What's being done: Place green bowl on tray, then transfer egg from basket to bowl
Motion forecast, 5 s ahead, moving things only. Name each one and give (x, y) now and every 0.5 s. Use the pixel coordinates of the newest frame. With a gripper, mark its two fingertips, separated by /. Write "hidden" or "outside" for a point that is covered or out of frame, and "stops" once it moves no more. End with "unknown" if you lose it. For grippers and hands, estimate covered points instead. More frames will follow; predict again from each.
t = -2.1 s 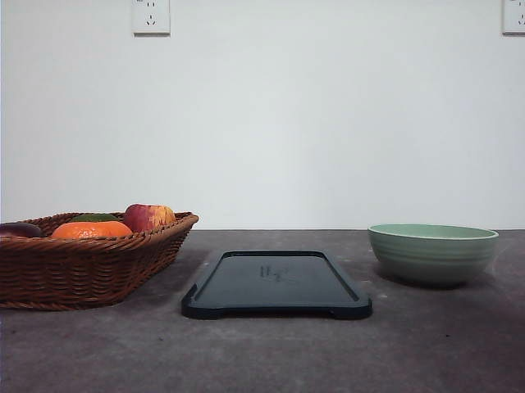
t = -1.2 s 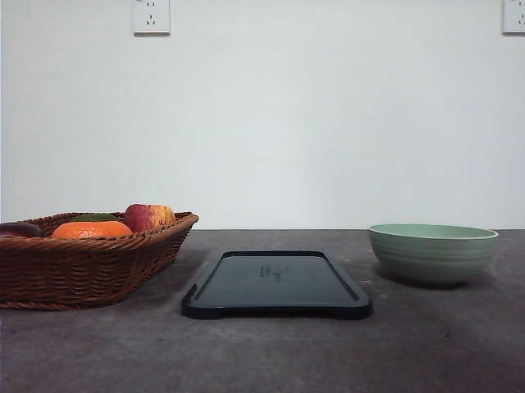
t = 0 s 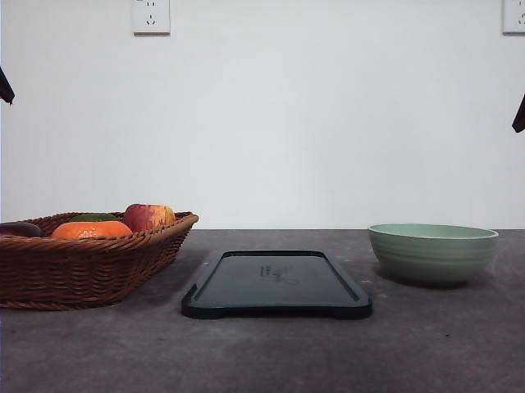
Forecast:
green bowl: (433, 255) (433, 255) (434, 254) (436, 253) (424, 212) (344, 176) (277, 215) (269, 250) stops
robot's right gripper: (517, 133)/outside (505, 125)/outside (479, 183)/(511, 189) (487, 248)/(500, 250) (491, 211)/(491, 211) (362, 146)/(362, 146) (313, 225)/(313, 225) (299, 230)/(320, 234) (307, 160)/(326, 165) (412, 162)/(435, 166) (476, 104)/(502, 108)

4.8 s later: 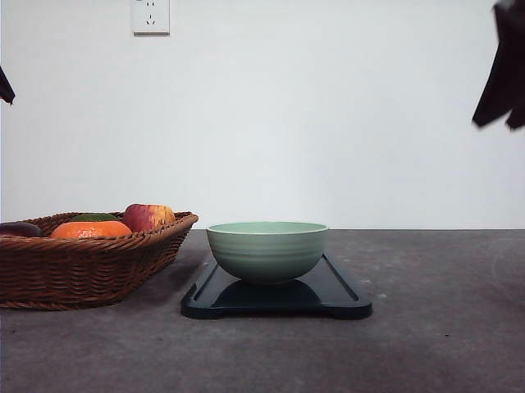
brown egg: hidden hidden hidden hidden hidden hidden hidden (212, 117) (269, 141) (267, 240) hidden
robot's left gripper: outside/(6, 99) (10, 136)/(42, 123) (69, 173)/(99, 168) (79, 238)/(112, 233) (84, 257)/(109, 254) (90, 256)/(107, 254) (101, 177)/(116, 174) (233, 109)/(246, 99) (278, 148)/(292, 144) (278, 244)/(293, 242) (279, 259)/(294, 258)
robot's right gripper: (474, 125)/(499, 128) (477, 107)/(502, 110) (483, 111)/(509, 114) (491, 116)/(518, 119) (492, 117)/(519, 120) (492, 117)/(519, 120) (492, 117)/(519, 120) (492, 117)/(519, 120) (498, 124)/outside (501, 127)/outside (502, 127)/outside

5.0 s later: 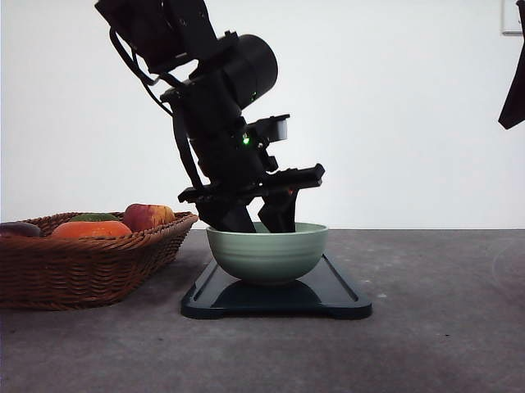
robot's left gripper: (279, 259)/(294, 258) (270, 261)/(300, 259) (262, 197)/(291, 192) (137, 103)/(164, 96) outside/(36, 78) outside outside outside outside outside outside
robot's right gripper: (502, 127)/outside (502, 127)/outside (502, 127)/outside (501, 127)/outside (500, 126)/outside (500, 126)/outside (511, 126)/(513, 126) stops

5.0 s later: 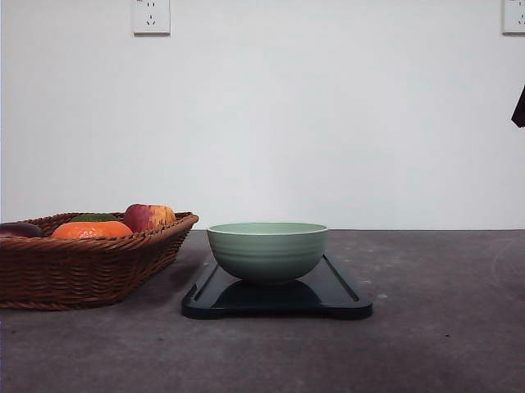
robot's right gripper: (512, 126)/(514, 126) (512, 125)/(514, 125) outside outside stops

